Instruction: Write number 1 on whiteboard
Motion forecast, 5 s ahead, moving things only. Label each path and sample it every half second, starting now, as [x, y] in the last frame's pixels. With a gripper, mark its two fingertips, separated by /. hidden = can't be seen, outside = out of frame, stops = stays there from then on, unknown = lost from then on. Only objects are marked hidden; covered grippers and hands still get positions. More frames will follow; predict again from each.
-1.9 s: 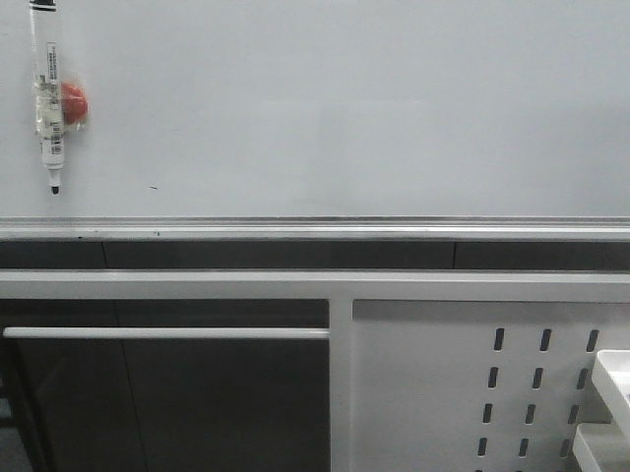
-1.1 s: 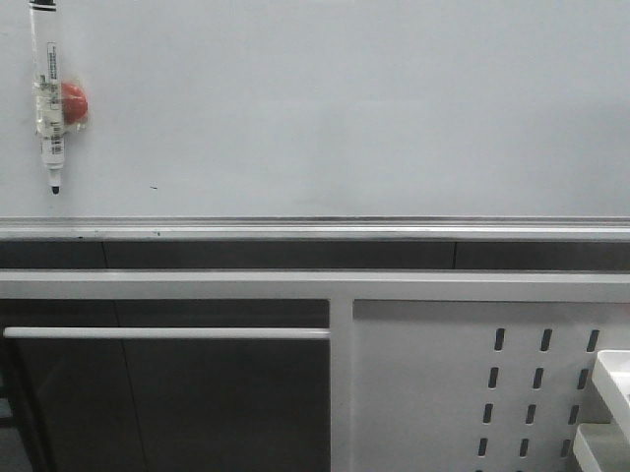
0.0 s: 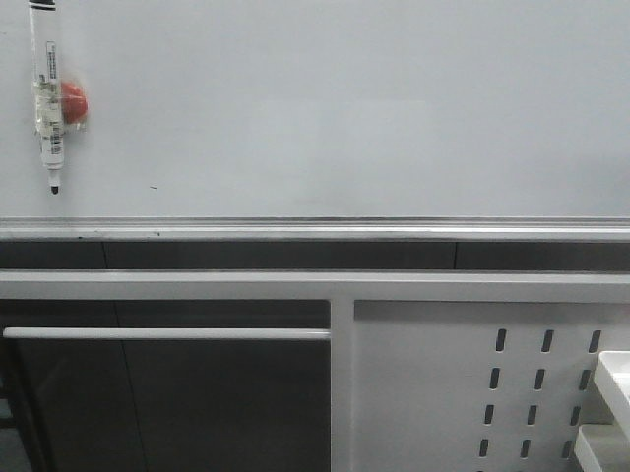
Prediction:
white marker with red magnet: [52, 94] [52, 94] [52, 94] [52, 94] [52, 94] [52, 94] [52, 94] [52, 94] [52, 94] [53, 95] [76, 81]
left gripper: outside outside outside outside outside [45, 120]/[12, 123] [60, 119]/[25, 122] [83, 114]/[47, 119] [94, 118]/[59, 123] [97, 129]/[70, 130] [112, 128]/[93, 127]

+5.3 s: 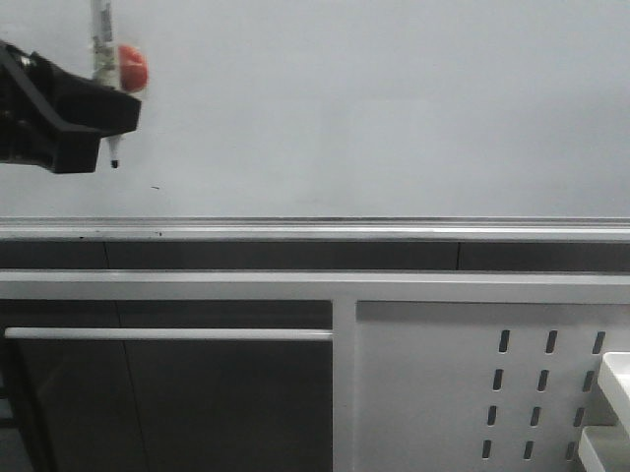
white marker with red magnet: [111, 59] [162, 41] [213, 22] [253, 9] [247, 16] [239, 17] [227, 11] [220, 3] [257, 0] [321, 0] [348, 0]
left gripper: [138, 114]/[118, 114] [181, 102]/[159, 98] [224, 90]/[200, 82] [256, 83]/[231, 71] [249, 94]/[223, 81] [240, 97]/[214, 83] [230, 88]/[203, 74] outside outside outside outside
right gripper: outside outside outside outside outside outside outside outside outside [433, 0]/[476, 12] [391, 0]/[410, 41]

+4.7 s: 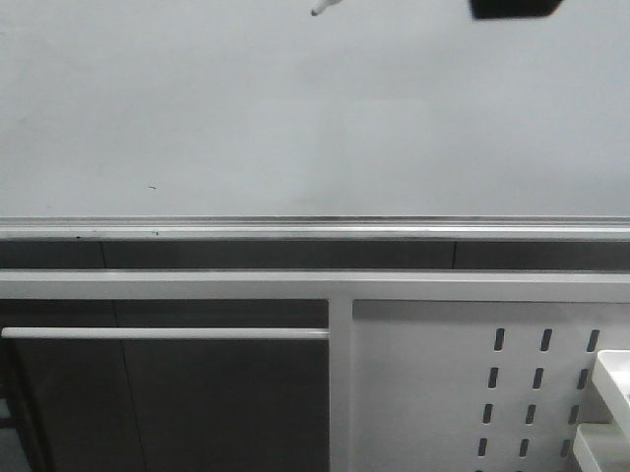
white marker with red magnet: [346, 0] [349, 0] [342, 10] [350, 6] [342, 32] [334, 58] [327, 79] hidden hidden hidden hidden
right gripper: [433, 0]/[476, 12] [362, 0]/[366, 61] [340, 0]/[346, 106] [362, 0]/[364, 90] [345, 17]/[357, 103] [327, 34]/[350, 116] [313, 47]/[345, 126] outside outside outside outside

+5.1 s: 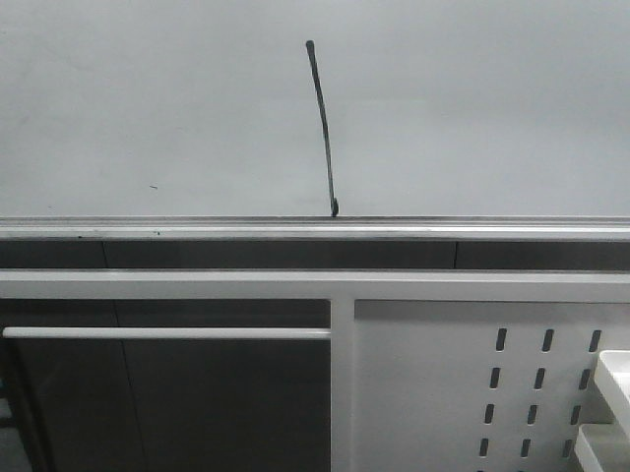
white marker with red magnet: hidden hidden hidden hidden [47, 0] [73, 3] [115, 8] [164, 21] [207, 37] [210, 49] [217, 57]
left gripper: outside outside outside outside outside outside outside [200, 55]/[176, 67] [254, 68]/[230, 86] [261, 65]/[237, 98] [267, 74]/[243, 106]

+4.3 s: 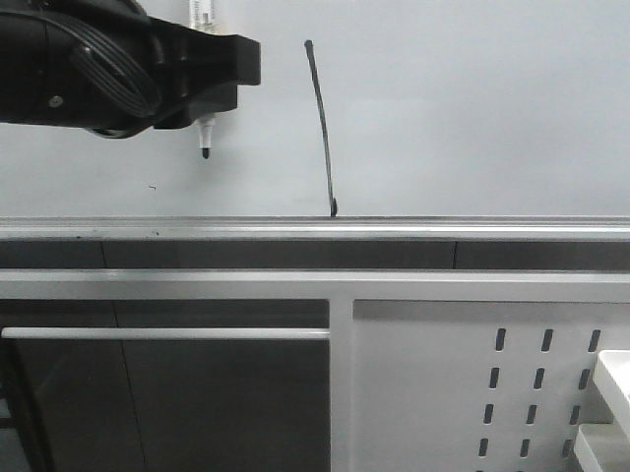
white marker with red magnet: [207, 45] [214, 54] [221, 62] [227, 69] [228, 70] [228, 72] [226, 76] stops
left gripper: [258, 62]/[234, 94] [265, 70]/[241, 103] [271, 79]/[247, 111] [278, 84]/[253, 118] [283, 76]/[258, 117] [287, 70]/[266, 116] [281, 59]/[252, 101] [248, 26]/[157, 39] outside outside outside

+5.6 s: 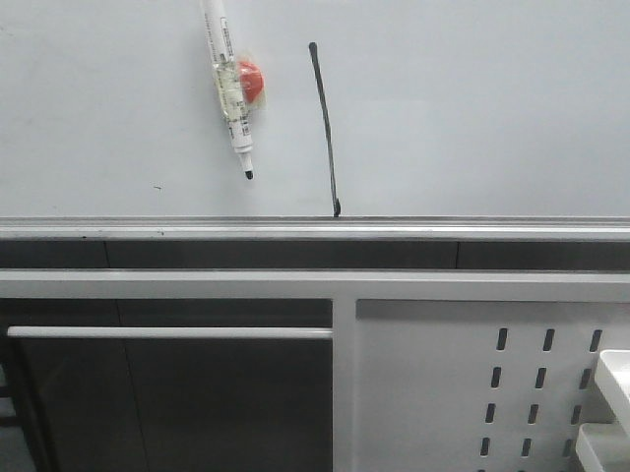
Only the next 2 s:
white marker with red magnet: [230, 79] [230, 79] [230, 79] [221, 79] [212, 79]

